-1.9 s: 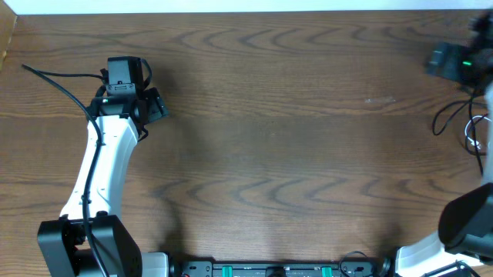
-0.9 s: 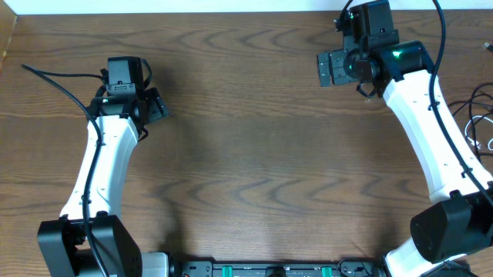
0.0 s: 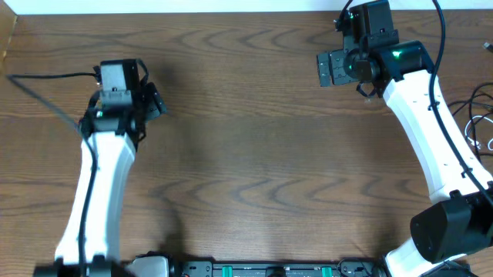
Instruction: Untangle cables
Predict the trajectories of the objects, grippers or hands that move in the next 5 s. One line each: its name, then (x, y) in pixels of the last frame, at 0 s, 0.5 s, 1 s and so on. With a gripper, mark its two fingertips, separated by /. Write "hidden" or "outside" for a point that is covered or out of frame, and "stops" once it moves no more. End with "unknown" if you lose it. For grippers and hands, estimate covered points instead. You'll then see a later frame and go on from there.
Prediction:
robot's left gripper: (114, 113)/(149, 98) (103, 94)/(140, 77) (110, 123)/(149, 114) (122, 150)/(159, 142) (133, 160)/(169, 153) (136, 159)/(173, 155) stops

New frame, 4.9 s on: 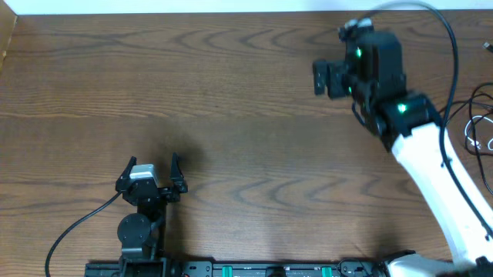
robot's right gripper: (315, 66)/(357, 59) (328, 97)/(369, 92) (361, 122)/(402, 125) (373, 148)/(411, 156) (380, 152)/(418, 162) (380, 151)/(422, 157) stops

